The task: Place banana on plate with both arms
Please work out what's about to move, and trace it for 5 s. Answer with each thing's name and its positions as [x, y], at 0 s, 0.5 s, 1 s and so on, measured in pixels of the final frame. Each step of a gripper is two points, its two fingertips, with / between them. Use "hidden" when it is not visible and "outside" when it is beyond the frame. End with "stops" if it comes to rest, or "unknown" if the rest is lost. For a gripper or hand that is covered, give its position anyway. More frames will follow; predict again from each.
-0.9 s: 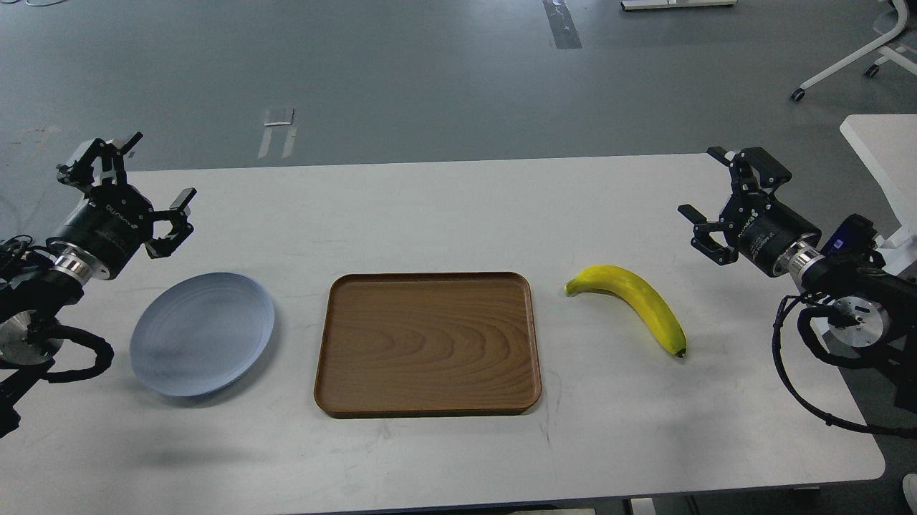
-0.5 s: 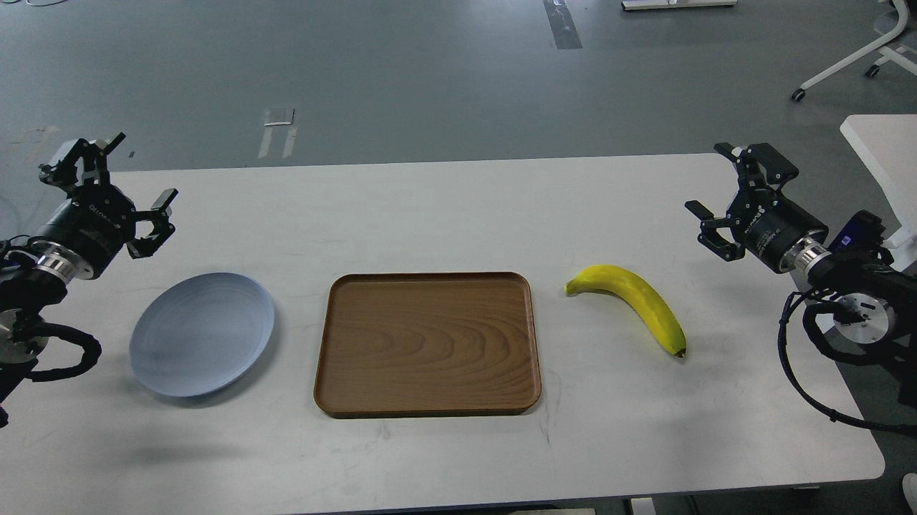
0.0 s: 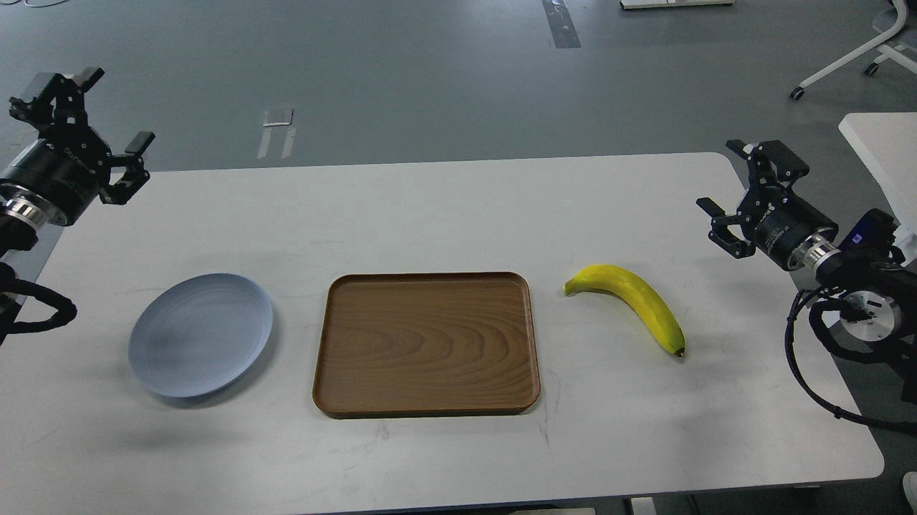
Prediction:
light blue plate: [202, 335] [202, 335] [202, 335] [202, 335] [202, 335] [202, 335] [204, 331] [230, 295] [325, 272] [428, 312] [435, 320]
robot's left gripper: [80, 65]/[135, 122] [233, 137]/[214, 166] [164, 279]/[115, 277] [161, 302]/[115, 304] [172, 312]/[131, 315] [170, 316]/[138, 319] [152, 320]/[152, 320] [158, 288]/[158, 288] [294, 217]/[294, 217] [390, 271]/[390, 271] [400, 285]/[400, 285]
robot's right gripper: [734, 138]/[704, 192] [734, 140]/[704, 193] [733, 143]/[703, 196] [734, 141]/[704, 195] [737, 141]/[707, 195] [738, 142]/[708, 195] [740, 142]/[710, 195] [741, 140]/[710, 194] [747, 140]/[716, 193] [769, 138]/[738, 192] [771, 140]/[740, 193]

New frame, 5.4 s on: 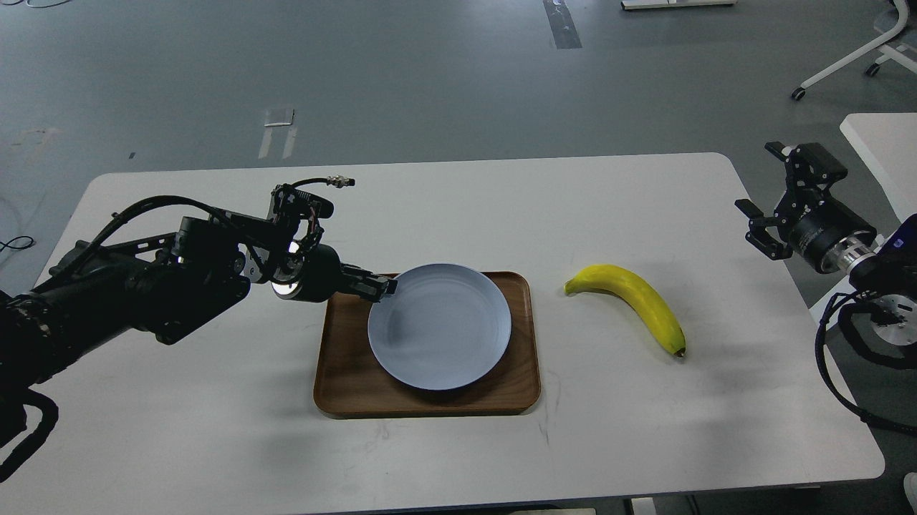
yellow banana: [633, 300] [633, 300] [633, 300] [633, 300] [633, 300] [632, 296] [629, 289] [602, 266] [502, 291] [446, 312] [446, 323]
robot's left gripper: [410, 288]/[390, 280] [414, 237]/[376, 236] [215, 75]/[247, 134] [125, 88]/[182, 140] [132, 89]/[189, 142] [134, 91]/[190, 143] [123, 88]/[181, 140] [123, 85]/[181, 138] [124, 82]/[182, 135] [119, 79]/[178, 133] [118, 77]/[176, 131]
robot's right gripper: [772, 141]/[741, 194] [775, 141]/[744, 194] [768, 145]/[738, 197] [712, 153]/[718, 201] [642, 268]/[682, 269] [627, 289]/[668, 275] [638, 307]/[638, 307] [612, 254]/[612, 254] [497, 282]/[497, 282] [447, 327]/[471, 302] [450, 257]/[490, 241]

